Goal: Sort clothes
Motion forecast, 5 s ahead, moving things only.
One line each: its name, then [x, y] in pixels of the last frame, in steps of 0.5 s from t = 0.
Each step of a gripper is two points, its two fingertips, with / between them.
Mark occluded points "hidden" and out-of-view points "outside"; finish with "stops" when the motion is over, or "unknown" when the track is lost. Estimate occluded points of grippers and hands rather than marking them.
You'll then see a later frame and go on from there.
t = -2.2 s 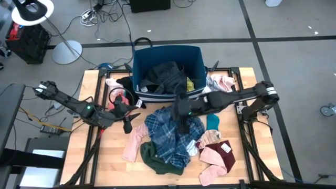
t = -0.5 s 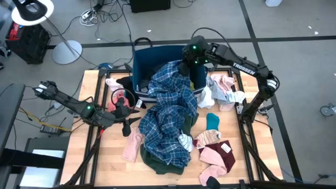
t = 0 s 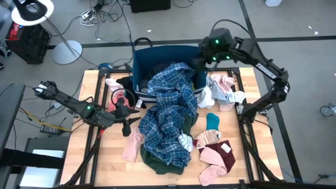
blue plaid garment: [169, 114] [169, 114] [169, 114] [167, 114] [163, 113] [160, 105] [166, 88] [167, 94] [167, 99] stops
robot's right gripper: [189, 64]/[194, 58] [199, 95]/[203, 88] [187, 124]/[190, 117] [166, 124]/[169, 117] [155, 118]/[155, 118] [148, 81]/[148, 81] [171, 29]/[171, 29] [167, 59]/[167, 59] [160, 82]/[161, 81] [160, 86]/[163, 82] [169, 74]/[172, 68]

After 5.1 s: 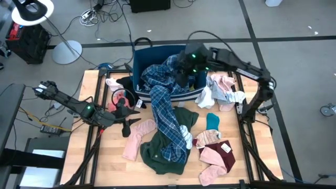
blue plaid garment: [168, 97] [168, 97] [168, 97] [168, 97] [168, 85] [169, 72] [170, 73] [168, 76] stops
robot's right gripper: [172, 76]/[175, 70] [182, 107]/[184, 100] [175, 122]/[178, 116] [172, 122]/[173, 118] [163, 107]/[163, 107] [166, 46]/[166, 46] [175, 45]/[175, 45] [167, 78]/[167, 77] [164, 92]/[167, 87] [167, 74]/[171, 69] [188, 77]/[192, 71]

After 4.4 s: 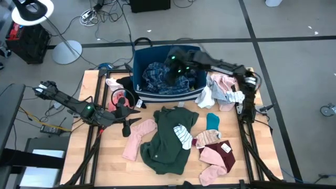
light gray cloth: [216, 90] [216, 90] [216, 90] [216, 90] [216, 90] [214, 89] [211, 80] [205, 67] [188, 70] [178, 78] [178, 78]
robot's right gripper: [165, 78]/[169, 73] [182, 76]/[186, 69] [206, 79]/[213, 73] [222, 91]/[229, 88] [220, 103]/[226, 101] [219, 98]/[220, 98] [219, 81]/[219, 81] [213, 59]/[213, 59] [186, 63]/[186, 62] [172, 72]/[173, 69] [188, 71]/[192, 68]

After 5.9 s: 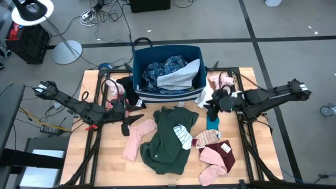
white striped sock: [183, 136] [183, 136] [183, 136] [183, 136] [183, 136] [181, 123] [175, 85] [159, 74] [153, 71] stops
robot's left gripper: [143, 108]/[144, 115] [148, 116]/[149, 123] [167, 124]/[167, 130] [180, 128]/[179, 134] [182, 128]/[181, 131] [180, 122]/[180, 123] [171, 81]/[171, 81] [153, 66]/[155, 67] [157, 82]/[159, 86] [161, 116]/[162, 120] [156, 124]/[157, 128]
robot's right gripper: [204, 106]/[206, 103] [205, 118]/[207, 114] [206, 121]/[208, 117] [206, 121]/[207, 118] [206, 122]/[207, 118] [206, 122]/[207, 118] [206, 122]/[207, 118] [206, 122]/[207, 118] [206, 124]/[207, 120] [211, 130]/[213, 127] [213, 130]/[216, 127]

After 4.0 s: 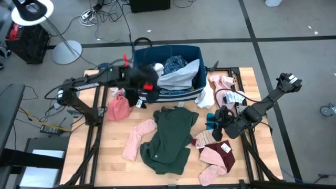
beige striped sock: [207, 139] [207, 139] [206, 139] [204, 140] [208, 130] [197, 102] [183, 75] [172, 72] [159, 82] stops
robot's left gripper: [157, 82]/[159, 86] [161, 116]/[162, 120] [156, 124]/[157, 128] [156, 124]/[157, 128] [154, 122]/[154, 125] [154, 122]/[154, 125] [154, 122]/[154, 125] [153, 122]/[153, 125] [151, 127]/[151, 130] [148, 144]/[149, 147] [148, 148]/[149, 150]
robot's right gripper: [206, 124]/[207, 120] [211, 130]/[213, 127] [213, 130]/[216, 127] [213, 138]/[214, 137] [215, 127]/[215, 127] [204, 99]/[204, 99] [190, 61]/[190, 60] [177, 68]/[180, 65] [199, 77]/[203, 71] [209, 95]/[213, 89] [208, 106]/[212, 100]

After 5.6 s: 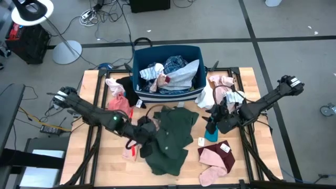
dark green shirt: [170, 140] [167, 108] [162, 65] [154, 59] [158, 71] stops
robot's left gripper: [158, 139]/[158, 139] [166, 84]/[166, 84] [148, 18]/[148, 18] [152, 28]/[152, 28] [172, 63]/[173, 64] [170, 68]/[173, 73] [159, 62]/[162, 67] [132, 64]/[135, 68] [122, 84]/[126, 87] [121, 100]/[124, 103] [120, 109]/[120, 109]
robot's right gripper: [202, 117]/[205, 112] [197, 122]/[199, 117] stops

